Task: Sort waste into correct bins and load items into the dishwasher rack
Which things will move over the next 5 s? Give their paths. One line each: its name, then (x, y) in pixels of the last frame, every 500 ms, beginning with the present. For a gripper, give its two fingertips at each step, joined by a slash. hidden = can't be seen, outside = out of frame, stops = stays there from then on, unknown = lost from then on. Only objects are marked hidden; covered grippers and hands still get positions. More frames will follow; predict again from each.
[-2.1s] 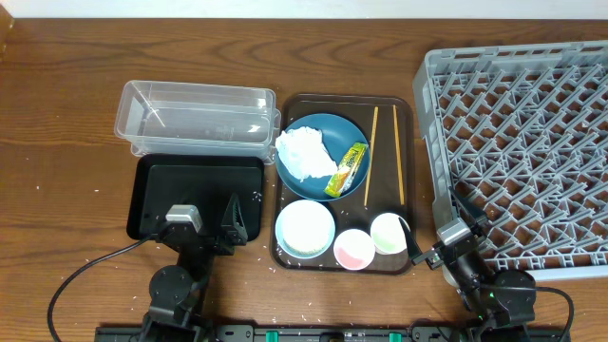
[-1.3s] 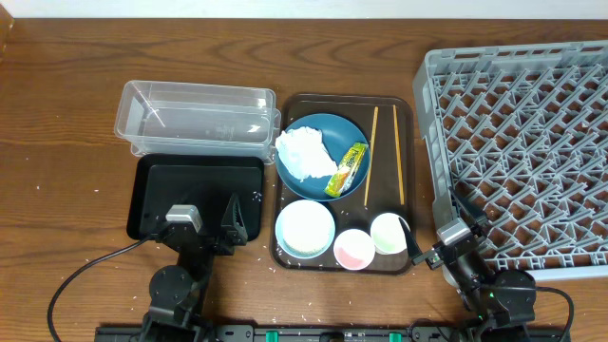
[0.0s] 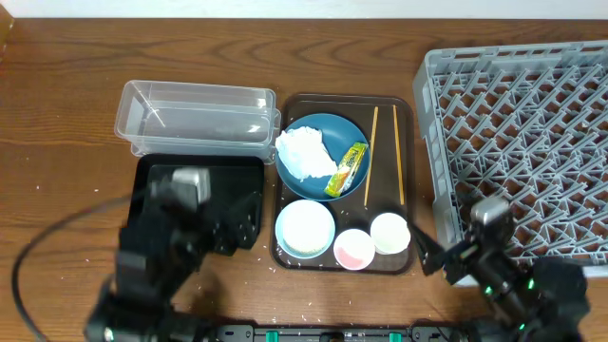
pink cup: (354, 249) (354, 249) (354, 249) (351, 247) (336, 230) (327, 195) (332, 202) (330, 207) (388, 194) (499, 189) (510, 213)
robot's left gripper: (212, 185)/(259, 193) (269, 184)/(309, 192) (320, 241)/(353, 258) (338, 245)/(345, 248) (305, 219)/(306, 219) (306, 198)/(306, 198) (309, 203)/(309, 203) (308, 203)/(308, 203) (297, 194)/(309, 198) (281, 193)/(303, 195) (278, 195)/(303, 197)
robot's right gripper: (410, 219)/(456, 193) (400, 193)/(443, 178) (410, 184)/(456, 183) (411, 186)/(457, 186) (410, 184)/(455, 183) (355, 208)/(368, 164) (337, 234)/(336, 186) (337, 222)/(335, 188) (375, 192)/(386, 172) (518, 200)/(545, 218) (498, 205)/(533, 230)

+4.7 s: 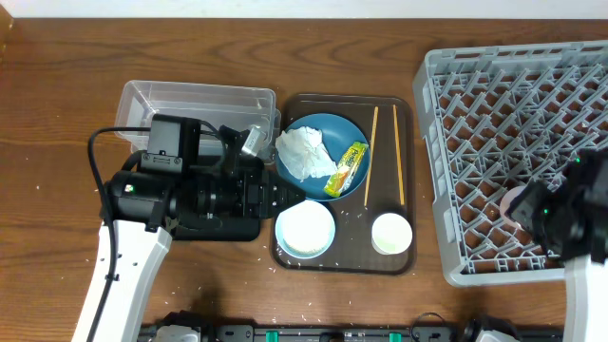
pink cup: (521, 207) (503, 218) (501, 223) (501, 223) (501, 223) (501, 223) hidden (501, 223) stops
pale green cup: (390, 234) (390, 234) (390, 234) (387, 244) (348, 182) (333, 172) (328, 170) (424, 161) (473, 174) (511, 192) (549, 210)
robot's left gripper: (280, 195)/(303, 196) (286, 198)/(314, 205) (352, 203)/(382, 223) (375, 234)/(377, 235) (330, 176)/(331, 176) (322, 171)/(322, 171) (322, 171)/(322, 171) (309, 173)/(324, 169) (297, 181)/(318, 176) (297, 183)/(318, 179) (292, 187)/(315, 183)
robot's right gripper: (518, 205)/(544, 224) (492, 196)/(532, 226) (478, 168)/(518, 195) (474, 176)/(512, 200) (442, 180)/(476, 181) (367, 186)/(387, 154) (337, 185)/(346, 166) (405, 179)/(426, 170) (556, 197)/(580, 219) (561, 211)/(577, 235) (540, 173)/(564, 204)

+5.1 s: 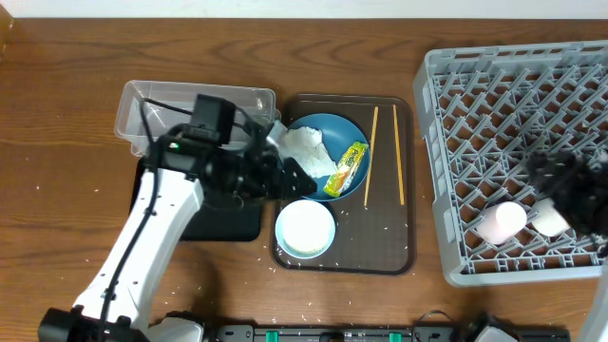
light blue bowl: (305, 229) (303, 229) (301, 229) (281, 215) (241, 187) (241, 184) (240, 186) (240, 192) (240, 197) (277, 214) (327, 232)
white rice: (306, 231) (304, 231) (302, 232) (279, 219) (234, 195) (227, 204) stops
robot's left gripper: (290, 193)/(316, 191) (316, 220)/(347, 232) (334, 232)/(335, 232) (306, 213)/(307, 213) (244, 171)/(244, 171) (232, 171)/(232, 170) (231, 168)/(231, 168) (229, 171)/(229, 171) (235, 184)/(235, 184) (280, 217)/(281, 217) (334, 225)/(339, 226)
robot's right gripper: (521, 162)/(550, 188) (470, 164)/(507, 177) (470, 165)/(507, 178) stops

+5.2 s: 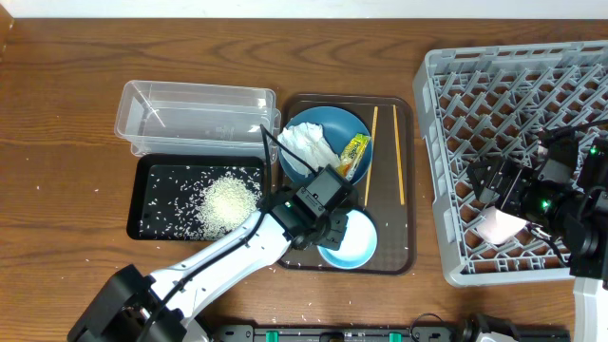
crumpled white napkin: (307, 148) (307, 148) (307, 148) (307, 148) hidden (202, 103) (213, 124) (217, 132) stops
yellow-green snack wrapper: (349, 161) (349, 161) (349, 161) (346, 162) (330, 169) (330, 169) (330, 169) (330, 169) (331, 168) (332, 164) hidden
robot's left gripper: (328, 227)/(337, 230) (263, 207)/(288, 208) (248, 160)/(275, 162) (303, 155)/(330, 165) (314, 158)/(315, 158) (252, 110)/(254, 110) (262, 112)/(289, 115) (326, 149)/(346, 164) (328, 158)/(339, 166) (335, 135)/(336, 136) (244, 109)/(256, 110)
robot's right gripper: (468, 168)/(507, 183) (416, 166)/(450, 162) (394, 159)/(435, 155) (435, 177)/(488, 181) (429, 177)/(481, 182) (428, 177)/(480, 182) (426, 178)/(477, 183) (426, 181)/(477, 186) stops

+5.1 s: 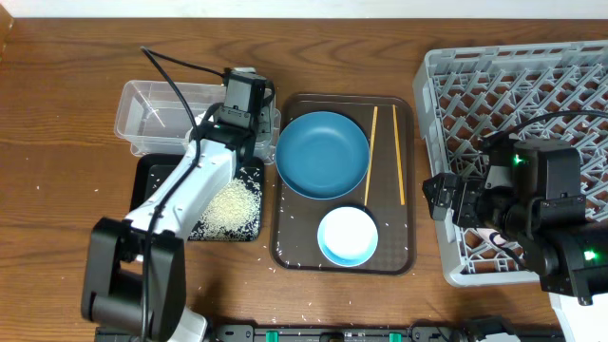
robot's left gripper: (232, 111)/(258, 110) (209, 135)/(250, 135) (181, 169)/(233, 172) (181, 179)/(233, 182) (177, 177)/(231, 179) (171, 180)/(219, 177) (184, 201)/(228, 199) stops
robot's right gripper: (426, 184)/(477, 189) (426, 185)/(476, 188) (426, 180)/(478, 179) (426, 180)/(478, 179) (426, 180)/(478, 179) (426, 180)/(478, 179) (426, 181)/(478, 180) (426, 181)/(478, 180) (411, 161)/(454, 157) (358, 224)/(381, 218) (367, 226)/(380, 223)

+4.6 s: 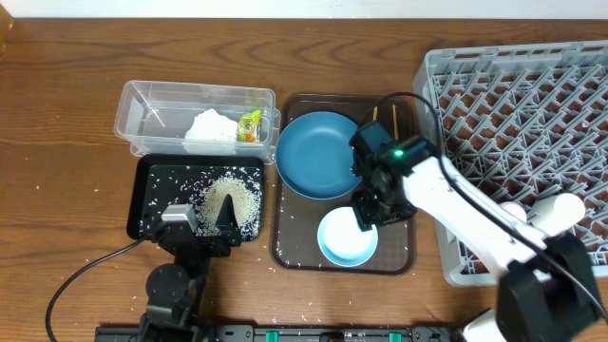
light blue bowl: (348, 237) (348, 237) (360, 223) (459, 136) (495, 108) (488, 120) (482, 131) stops
dark blue plate: (322, 155) (322, 155) (322, 155) (322, 155) (322, 155) (322, 155) (322, 155) (322, 155) (324, 157) (385, 112) (584, 59)
robot's right gripper: (362, 226)/(385, 220) (371, 227)/(379, 226) (374, 230)/(374, 230) (479, 155)/(479, 155) (577, 124)/(577, 124) (546, 131)/(546, 131) (486, 136)/(524, 134) (387, 130)/(422, 128) (366, 173)/(367, 173) (450, 121)/(450, 121) outside

